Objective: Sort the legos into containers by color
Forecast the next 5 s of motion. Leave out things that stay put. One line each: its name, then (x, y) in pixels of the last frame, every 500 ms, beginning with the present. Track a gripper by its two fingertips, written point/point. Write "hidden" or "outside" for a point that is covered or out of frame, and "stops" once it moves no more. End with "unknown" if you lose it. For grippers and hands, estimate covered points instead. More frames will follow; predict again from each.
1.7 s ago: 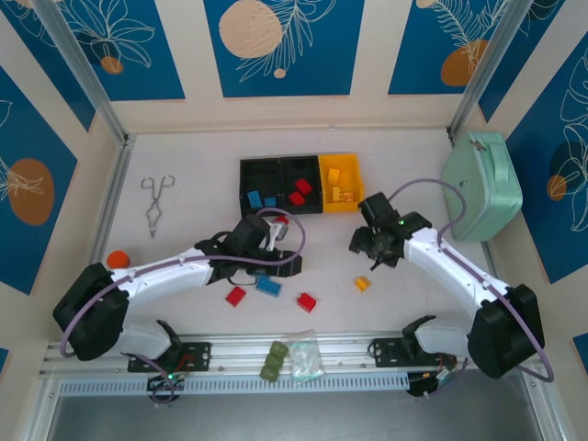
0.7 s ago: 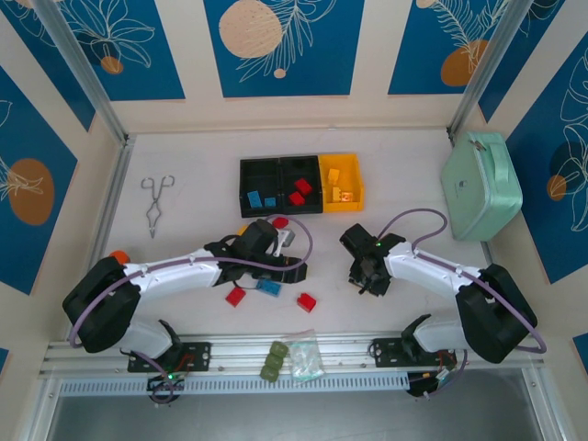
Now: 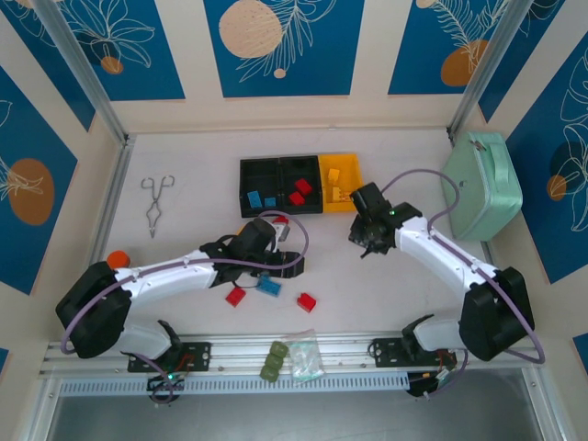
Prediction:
robot's left gripper: (285, 264)/(302, 265) (282, 262)/(300, 263) (279, 261)/(298, 262) (278, 261)/(297, 262) (264, 260)/(283, 260) (236, 259)/(258, 258) (245, 248)/(267, 248) (252, 238)/(273, 239) (245, 237)/(265, 239) (252, 235)/(271, 238) (258, 233)/(273, 236)
robot's right gripper: (360, 237)/(369, 241) (351, 196)/(360, 199) (347, 180)/(356, 183) (342, 177)/(356, 180) (341, 181)/(357, 185) (331, 220)/(348, 223) (333, 247)/(350, 249) (330, 248)/(346, 250) stops

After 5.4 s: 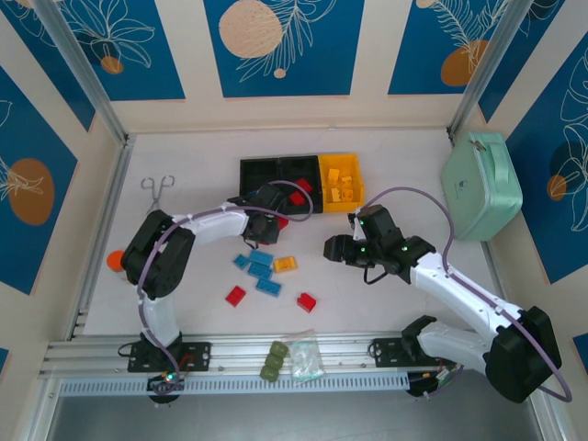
red lego brick: (264, 239) hidden hidden (304, 197) stops
robot's left gripper: (262, 234)/(269, 235) (277, 206)/(285, 207) (300, 188)/(308, 188) (302, 190)/(314, 191) (298, 188)/(314, 189) (270, 220)/(288, 222) (235, 265)/(254, 263) (232, 270)/(252, 267) (236, 265)/(255, 261) (238, 260)/(256, 256) (238, 258)/(255, 254)
robot's right gripper: (327, 250)/(343, 253) (327, 247)/(342, 249) (338, 249)/(353, 252) (341, 250)/(356, 254) (338, 252)/(355, 256) (318, 272)/(338, 269) (304, 304)/(323, 294) (301, 300)/(309, 294) (300, 245)/(309, 242) (300, 192)/(309, 192) (293, 179)/(302, 180)

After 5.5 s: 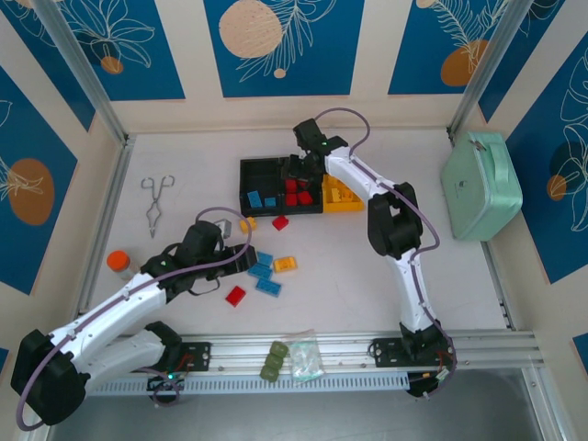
red lego brick: (235, 296) (235, 296) (235, 296) (235, 296) hidden hidden hidden hidden hidden (310, 191) (310, 191)
robot's left gripper: (236, 260)/(253, 255) (224, 272)/(243, 267) (221, 292)/(244, 291) (228, 298)/(243, 300) (232, 293)/(239, 294) (254, 247)/(261, 248) (286, 215)/(294, 216) (302, 189)/(309, 189) (303, 185)/(314, 185) (298, 184)/(313, 184) (259, 219)/(278, 220)
robot's right gripper: (289, 177)/(303, 179) (296, 192)/(312, 193) (299, 255)/(315, 251) (304, 261)/(320, 258) (308, 273)/(322, 270) (315, 262)/(329, 261) (326, 260)/(340, 261) (336, 264)/(351, 267) (339, 264)/(354, 268) (338, 266)/(353, 269) (321, 266)/(339, 267)

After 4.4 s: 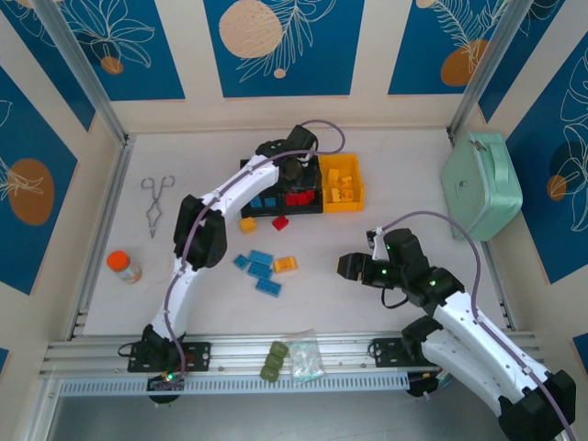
small blue lego brick: (241, 262) (241, 262) (241, 262) (241, 262) (240, 262) hidden hidden hidden hidden (267, 189) (267, 189)
robot's left gripper: (300, 185)/(315, 185) (271, 208)/(289, 208) (223, 251)/(247, 243) (223, 264)/(243, 249) (230, 267)/(243, 256) (235, 257)/(242, 252) (241, 206)/(248, 201) (258, 190)/(265, 185) (261, 190)/(268, 186) (257, 189)/(271, 182) (250, 192)/(268, 184)
robot's right gripper: (339, 265)/(353, 268) (326, 266)/(343, 268) (301, 268)/(320, 264) (298, 269)/(317, 265) (300, 268)/(319, 265) (303, 267)/(321, 264) (302, 265)/(320, 262) (305, 255)/(324, 252) stops

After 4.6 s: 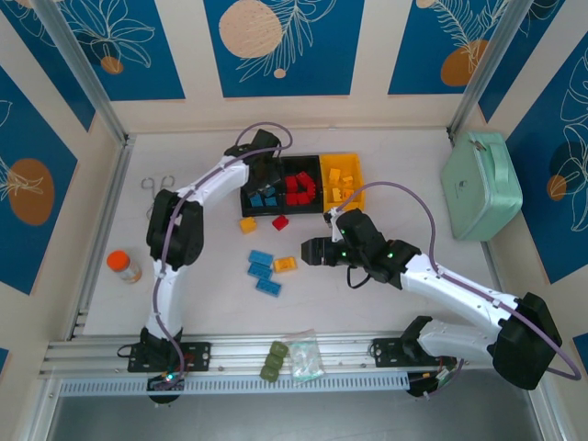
long blue lego brick: (268, 287) (268, 287) (268, 287) (268, 287) hidden hidden hidden hidden hidden hidden (263, 181)
robot's left gripper: (256, 190)/(271, 182) (247, 200)/(265, 193) (247, 249)/(271, 249) (251, 278)/(279, 283) (256, 283)/(282, 292) (258, 280)/(277, 285) (248, 242)/(268, 243) (250, 199)/(270, 197) (252, 181)/(270, 179) (251, 178)/(269, 175) (250, 178)/(272, 174)
robot's right gripper: (305, 249)/(324, 247) (306, 252)/(325, 249) (308, 263)/(328, 258) (319, 298)/(339, 292) (322, 299)/(342, 294) (321, 296)/(341, 292) (319, 281)/(339, 279) (306, 264)/(327, 263) stops

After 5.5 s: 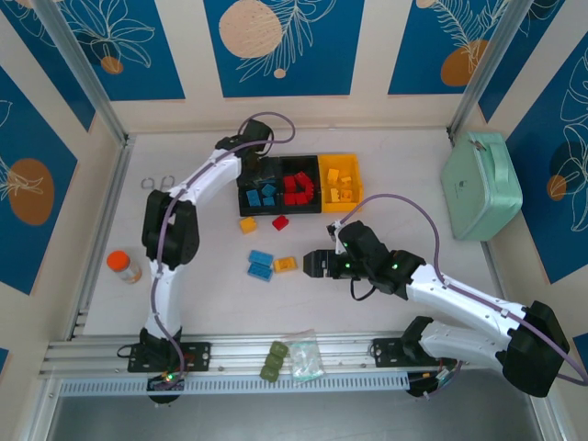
long blue lego brick: (260, 271) (260, 271) (260, 271) (260, 271) (260, 272) hidden hidden hidden hidden hidden (261, 186)
robot's left gripper: (249, 179)/(271, 175) (248, 203)/(271, 202) (249, 244)/(274, 251) (248, 263)/(274, 272) (250, 269)/(271, 276) (246, 264)/(264, 270) (244, 222)/(263, 225) (247, 187)/(265, 190) (250, 181)/(268, 183) stops
robot's right gripper: (306, 263)/(326, 262) (307, 269)/(327, 265) (308, 274)/(328, 269) (309, 277)/(329, 272) (310, 278)/(329, 273) (310, 277)/(329, 272) (305, 270)/(324, 265) (296, 261)/(315, 257) (296, 249)/(316, 246) stops

